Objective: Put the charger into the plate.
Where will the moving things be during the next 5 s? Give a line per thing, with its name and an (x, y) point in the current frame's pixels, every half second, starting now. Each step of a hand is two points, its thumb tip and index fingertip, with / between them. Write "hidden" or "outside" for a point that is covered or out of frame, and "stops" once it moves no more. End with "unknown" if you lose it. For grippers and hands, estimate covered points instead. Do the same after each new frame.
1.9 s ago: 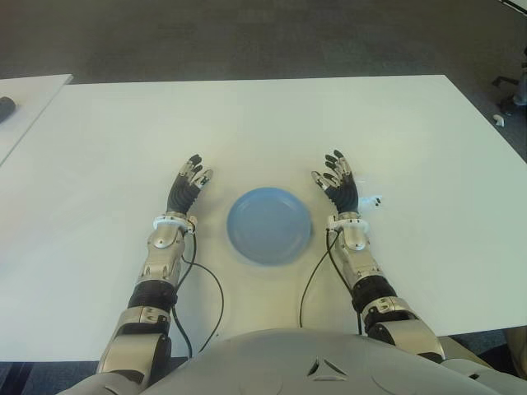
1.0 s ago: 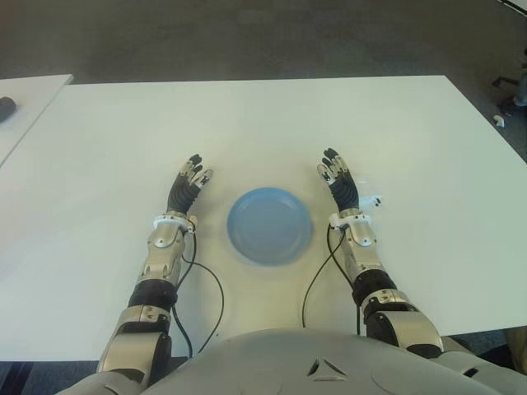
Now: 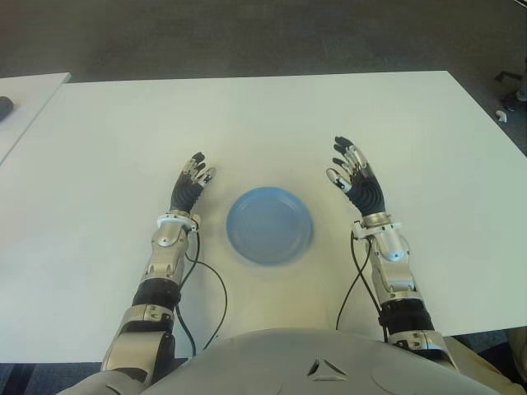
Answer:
right robot hand: (328, 170)/(338, 137) (344, 145)/(361, 92) (341, 155)/(367, 87) (341, 164)/(373, 114) (332, 174)/(355, 146) (331, 180)/(352, 157) (330, 186)/(350, 164) (335, 193)/(353, 170) (341, 197)/(357, 173) (348, 199)/(363, 173) (355, 200)/(369, 173)

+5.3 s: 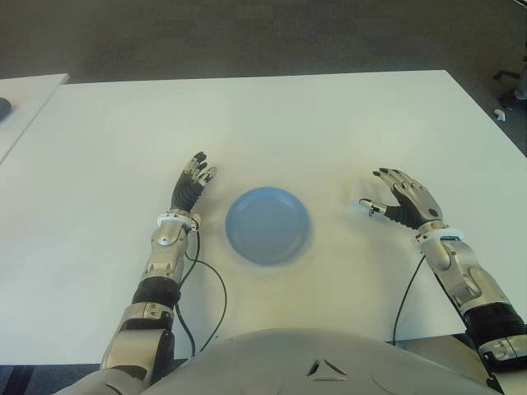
right robot hand: (360, 201)/(373, 173) (357, 206)/(366, 175) (353, 204)/(361, 175) (350, 201)/(358, 173) (348, 201)/(355, 172) (347, 203)/(353, 174) (347, 208)/(352, 177) (351, 216)/(352, 180) (354, 223)/(351, 183) stops

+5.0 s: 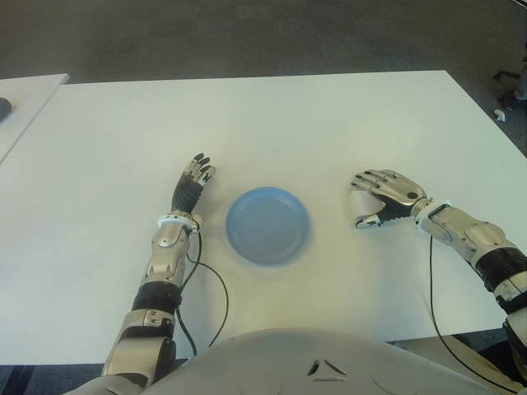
white charger: (366, 202) (367, 202) (368, 202) (370, 202) (368, 199) (361, 179) (353, 160) (326, 165) (298, 170) (277, 180) (274, 189)
right robot hand: (356, 225)/(351, 184) (356, 225)/(356, 185) (356, 225)/(361, 186) (357, 226)/(362, 187) (356, 222)/(361, 183) (347, 203)/(356, 161) (338, 183)/(350, 138) (313, 189)/(322, 144) (287, 195)/(294, 149) (267, 203)/(271, 157) (264, 208)/(261, 154)

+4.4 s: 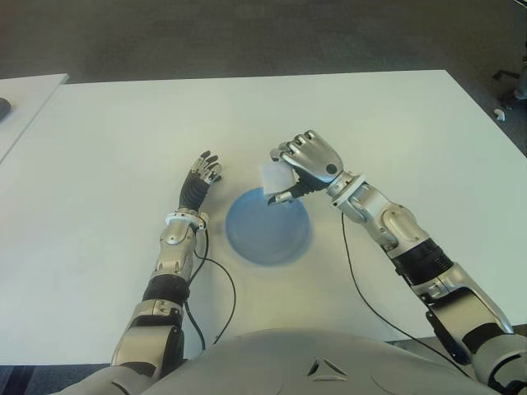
white charger: (278, 178) (274, 187) (271, 196) (280, 218) stops
right robot hand: (268, 202)/(273, 158) (265, 207)/(263, 155) (262, 211)/(253, 152) (261, 210)/(249, 151) (262, 206)/(251, 148) (264, 201)/(254, 142) (282, 164)/(295, 113) (289, 161)/(310, 116) (288, 179)/(307, 141) (287, 186)/(302, 154) (285, 185)/(297, 158)

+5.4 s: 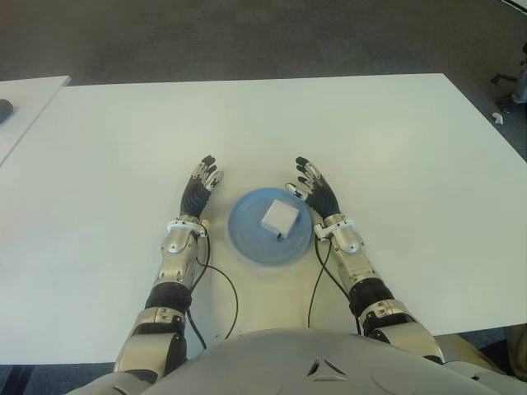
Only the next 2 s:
right robot hand: (286, 185)/(298, 158) (303, 175)/(316, 153) (319, 165)/(333, 148) (327, 161)/(342, 146) (327, 161)/(342, 146)

